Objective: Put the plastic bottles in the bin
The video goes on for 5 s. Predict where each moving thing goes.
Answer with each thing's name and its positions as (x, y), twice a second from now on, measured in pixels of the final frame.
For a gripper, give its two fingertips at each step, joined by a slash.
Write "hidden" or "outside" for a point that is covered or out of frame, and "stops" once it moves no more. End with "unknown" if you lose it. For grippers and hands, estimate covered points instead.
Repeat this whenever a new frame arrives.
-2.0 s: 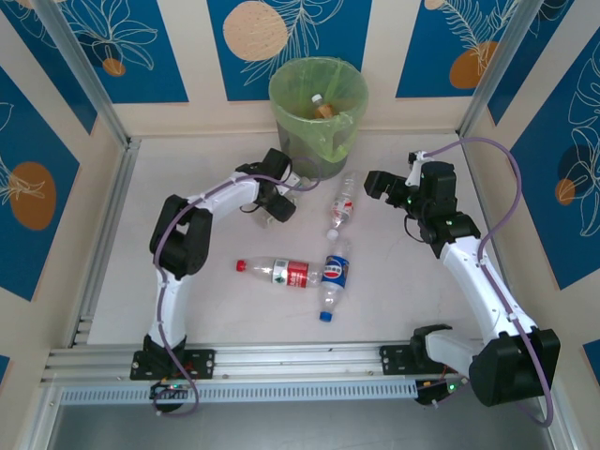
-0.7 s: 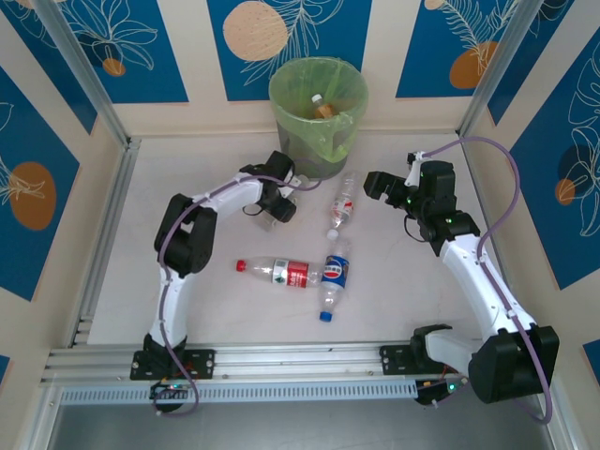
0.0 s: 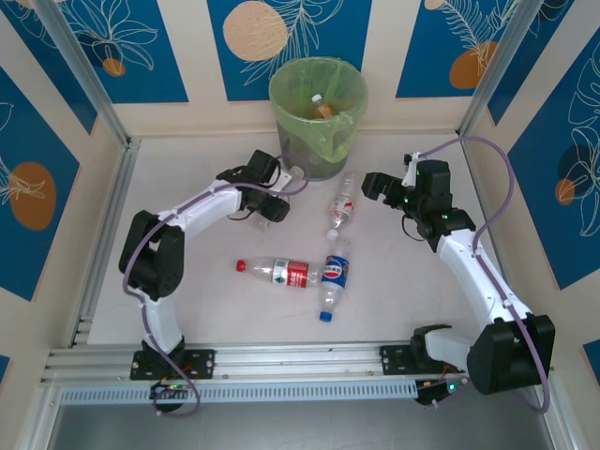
clear bottle with green neck band: (277, 200) (278, 176) (288, 139) (300, 95) (307, 68) (305, 62) (308, 70) (309, 104) (306, 117) stops
robot's left gripper: (268, 203)/(282, 212) (271, 182)/(286, 189) (282, 150)/(297, 156) (299, 97)/(314, 102) (307, 69)/(322, 71) (303, 64)/(319, 62) (307, 77)/(323, 76) (307, 78)/(330, 78) (308, 78)/(338, 81) (313, 65)/(342, 67) (301, 83)/(330, 83)

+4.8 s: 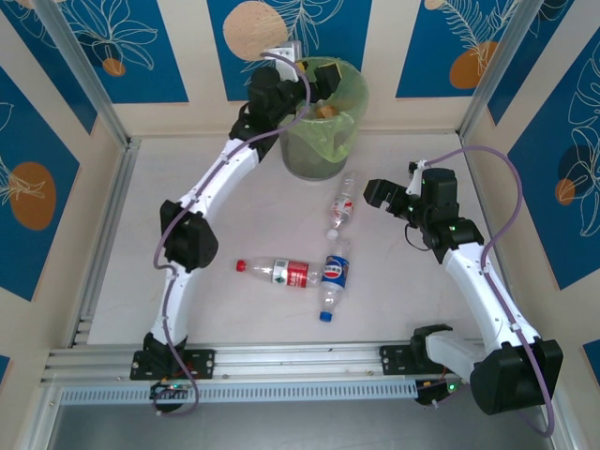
Pepsi bottle with blue cap: (334, 277) (334, 277) (334, 277) (334, 277) (333, 276) (332, 276) (332, 275) (335, 273) (339, 266) (346, 256) (352, 219)
robot's left gripper: (309, 65)/(337, 65) (287, 108)/(316, 110) (257, 166)/(287, 166) (233, 177)/(265, 174) (222, 182)/(255, 178) (220, 183)/(253, 178) (219, 183)/(252, 178) (219, 184)/(251, 179) (220, 187)/(252, 181) stops
robot's right gripper: (370, 187)/(399, 197) (366, 195)/(394, 206) (357, 221)/(385, 233) (335, 246)/(365, 257) (321, 258)/(353, 267) (323, 259)/(348, 266) (325, 258)/(346, 264) (330, 256)/(347, 261) (334, 254)/(349, 258) (343, 239)/(356, 243) (348, 206)/(360, 211)

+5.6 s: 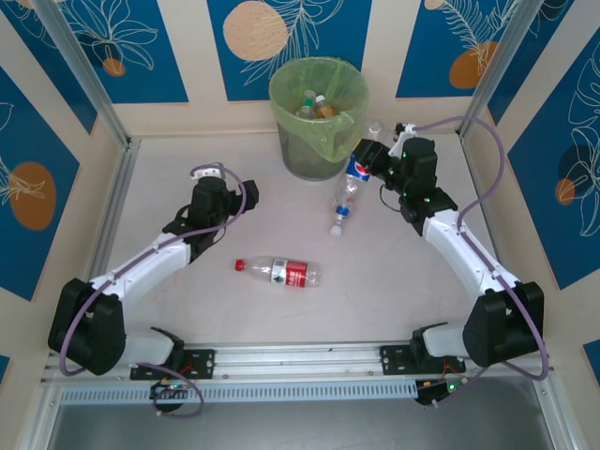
Pepsi bottle with blue cap: (359, 166) (361, 102) (359, 66) (350, 51) (330, 78) (314, 102) stops
red-label bottle with red cap: (281, 272) (281, 272) (281, 272) (281, 272) (281, 272) (281, 272) (281, 272) (281, 272) (281, 272) (299, 255) (316, 238)
robot's left gripper: (217, 194)/(248, 185) (221, 199)/(250, 189) (215, 197)/(245, 187) (198, 203)/(229, 192) (198, 203)/(229, 192) (198, 204)/(229, 192) (202, 215)/(232, 202) (214, 233)/(243, 215) (235, 251)/(261, 228) (254, 265)/(272, 236) (269, 279)/(285, 249)
robot's right gripper: (358, 144)/(367, 149) (361, 83)/(368, 90) (370, 27)/(377, 34) (343, 33)/(358, 32) (321, 57)/(348, 47) (313, 58)/(343, 46) (310, 66)/(342, 55) (326, 97)/(358, 89) (345, 174)/(374, 174) (354, 198)/(383, 200) (367, 206)/(397, 208)

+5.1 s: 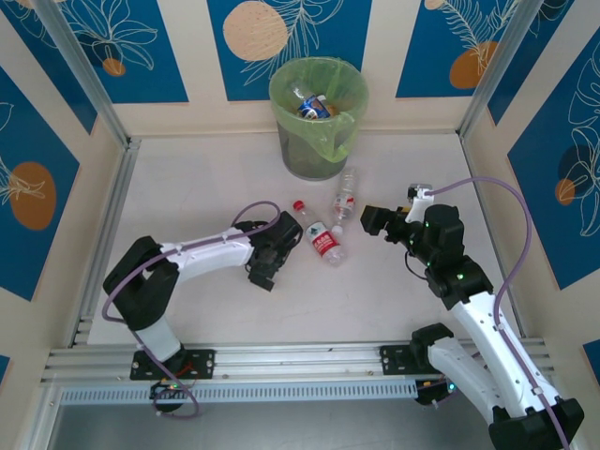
red-label bottle with red cap: (320, 234) (310, 237) (305, 240) (301, 241) (304, 239) (309, 227) (313, 178) (317, 120) (317, 85) (315, 62) (308, 88)
robot's left gripper: (270, 280)/(285, 250) (285, 244)/(307, 220) (287, 232)/(319, 228) (290, 237)/(319, 243) (296, 239)/(313, 245) (303, 233)/(319, 239) (304, 184)/(323, 188) (312, 119)/(331, 122) (320, 73)/(341, 79) (309, 57)/(331, 62) (293, 64)/(319, 71)
robot's right gripper: (367, 207)/(398, 208) (354, 217)/(384, 220) (354, 217)/(382, 222) (354, 217)/(383, 222) (353, 217)/(381, 224) (351, 207)/(380, 215) (351, 201)/(379, 210) (354, 198)/(381, 208) (359, 200)/(387, 212) (363, 203)/(391, 215) (365, 206)/(393, 218)

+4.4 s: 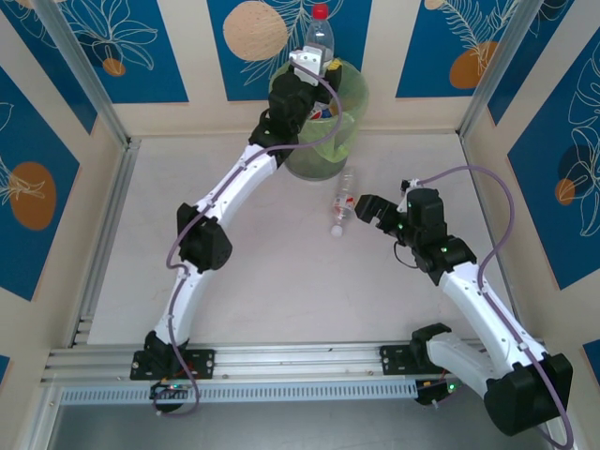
red-label bottle with red cap: (317, 57) (309, 83) (305, 99) stops
clear bottle with white cap: (344, 200) (344, 200) (344, 200) (344, 200) (344, 200) (344, 200) (344, 200) (344, 200) (347, 200) (354, 203) (368, 203)
robot's left gripper: (311, 55)/(334, 61) (297, 64)/(319, 69) (297, 64)/(329, 74) (307, 78)/(337, 89) (291, 96)/(322, 105) (250, 161)/(282, 163) (221, 198)/(253, 187) (216, 200)/(248, 189) (215, 201)/(247, 190) (214, 202)/(245, 191) (207, 210)/(237, 196)
robot's right gripper: (362, 202)/(390, 214) (365, 206)/(393, 218) (365, 206)/(393, 218) (365, 209)/(392, 221) (355, 217)/(383, 229) (346, 206)/(375, 215) (336, 195)/(365, 203) (333, 196)/(361, 202) (336, 200)/(358, 204) (343, 204)/(361, 207) (358, 206)/(375, 210)

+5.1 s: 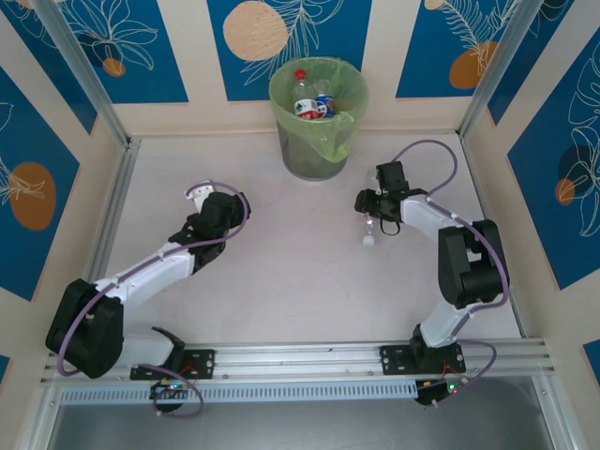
clear bottle with white cap: (371, 203) (377, 183) (382, 157) (371, 102) (354, 58) (350, 58) (344, 75) (339, 92) stops
robot's left gripper: (205, 212)/(236, 198) (203, 212)/(234, 197) (221, 201)/(252, 194) (219, 201)/(251, 194) (212, 200)/(245, 193) (208, 202)/(241, 196) (205, 203)/(239, 197) (192, 201)/(227, 195) (149, 213)/(184, 204) (167, 217)/(199, 214) (176, 216)/(208, 217)
robot's right gripper: (362, 204)/(379, 208) (368, 182)/(383, 187) (366, 153)/(381, 157) (356, 100)/(370, 103) (341, 58)/(355, 60) (335, 55)/(350, 55) (323, 72)/(346, 63) (331, 75)/(360, 65) (390, 137)/(423, 138) (391, 212)/(421, 216) (378, 211)/(407, 210)

